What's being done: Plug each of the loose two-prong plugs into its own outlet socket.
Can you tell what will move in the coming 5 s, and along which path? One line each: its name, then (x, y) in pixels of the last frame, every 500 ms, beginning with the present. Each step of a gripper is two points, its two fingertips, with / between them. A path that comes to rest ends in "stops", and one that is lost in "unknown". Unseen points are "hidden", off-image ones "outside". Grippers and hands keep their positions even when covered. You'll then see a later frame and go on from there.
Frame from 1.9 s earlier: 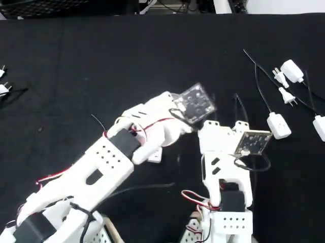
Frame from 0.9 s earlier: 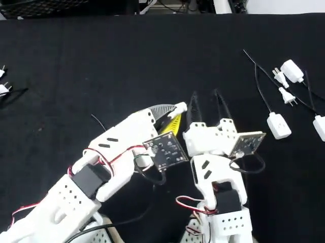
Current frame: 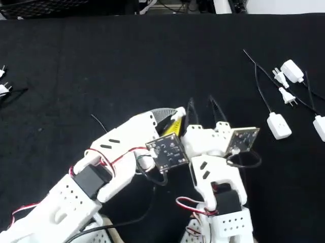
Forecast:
white two-prong plug: (178, 113) (175, 114) (148, 110) hidden hidden hidden hidden hidden hidden hidden hidden
left gripper: (177, 110)/(182, 116) (174, 111)/(179, 118) (145, 112)/(150, 116) (142, 128)/(149, 129) (157, 143)/(163, 144) (150, 148)/(157, 148) (146, 140)/(154, 140) (151, 145)/(159, 147) stops
right gripper: (191, 98)/(210, 95) (201, 97)/(222, 97) (209, 96)/(228, 97) (209, 97)/(228, 97) (211, 97)/(230, 98) (218, 97)/(238, 99) stops

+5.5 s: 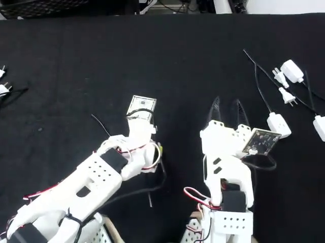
left gripper: (151, 145)/(159, 147) (150, 145)/(158, 147) (150, 145)/(158, 147) (147, 146)/(155, 147) (145, 146)/(153, 147) (146, 146)/(153, 147) (146, 146)/(153, 147) (145, 146)/(153, 147) (145, 146)/(153, 147) (144, 146)/(152, 147) (143, 146)/(150, 148)

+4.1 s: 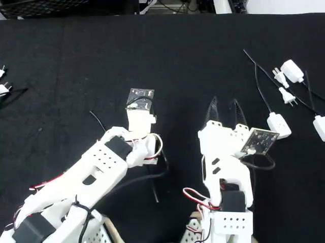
left gripper: (145, 146)/(153, 147) (144, 146)/(151, 147) (142, 146)/(150, 148) (141, 147)/(149, 149) (141, 150)/(149, 152) (141, 152)/(156, 155) (139, 152)/(170, 159) (139, 152)/(180, 170) (117, 131)/(162, 137) (84, 114)/(131, 108) (23, 121)/(65, 110)
right gripper: (215, 96)/(235, 98) (215, 96)/(235, 98) (215, 96)/(235, 98) (215, 96)/(235, 98) (215, 97)/(235, 99) (215, 97)/(235, 99) (215, 97)/(235, 100) (215, 98)/(235, 101) (205, 100)/(225, 100) (187, 107)/(207, 102) (145, 131)/(162, 115)

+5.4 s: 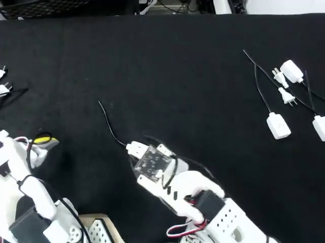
left gripper: (23, 149)/(59, 141) (23, 151)/(60, 142) (23, 151)/(60, 142) (24, 150)/(61, 142) (25, 149)/(62, 141) (26, 149)/(63, 141) (28, 148)/(65, 142) stops
right gripper: (129, 152)/(144, 134) (132, 157)/(148, 137) (134, 159)/(147, 142) (138, 156)/(149, 143) (141, 151)/(154, 139) (137, 141)/(150, 130) (129, 125)/(142, 115) (126, 97)/(140, 88) (124, 80)/(138, 72) (122, 74)/(137, 66) (123, 71)/(140, 62)

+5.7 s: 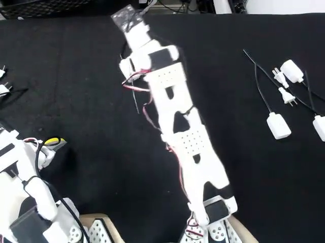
white outlet socket with black cord: (279, 126) (279, 126) (279, 126) (279, 126) (279, 126) (278, 126) (275, 127) (274, 128) hidden hidden (142, 107)
left gripper: (29, 147)/(67, 141) (29, 147)/(67, 141) (29, 147)/(67, 141) (31, 146)/(68, 141) (32, 145)/(70, 140) (32, 145)/(71, 140) (32, 145)/(71, 140) (32, 145)/(71, 140) (32, 145)/(71, 140) (32, 145)/(71, 140) (36, 143)/(75, 139)
right gripper: (123, 67)/(145, 57) (182, 77)/(203, 73) (241, 87)/(262, 88) (268, 103)/(289, 106) (271, 122)/(292, 122) (268, 127)/(287, 123) (266, 128)/(282, 122) (265, 129)/(280, 121) (247, 108)/(263, 102) (204, 95)/(220, 89) (145, 104)/(159, 96)

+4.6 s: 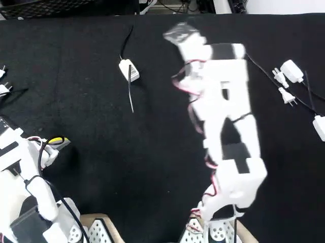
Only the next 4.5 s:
white outlet socket with black cord: hidden (142, 107) hidden hidden hidden (133, 129) hidden (150, 163) (151, 163) (155, 164)
left gripper: (32, 145)/(71, 140) (37, 142)/(76, 139) (58, 137)/(100, 133) (86, 134)/(131, 138) (99, 129)/(144, 137) (93, 124)/(136, 127) (87, 122)/(129, 123) (63, 128)/(103, 118) (46, 133)/(86, 118) (44, 135)/(84, 119)
right gripper: (194, 93)/(210, 87) (132, 106)/(147, 99) (126, 102)/(141, 94) (127, 107)/(141, 99) (126, 119)/(140, 110) (126, 129)/(141, 120) (136, 137)/(151, 128) (142, 153)/(156, 145) (142, 159)/(158, 152) (148, 156)/(166, 148)

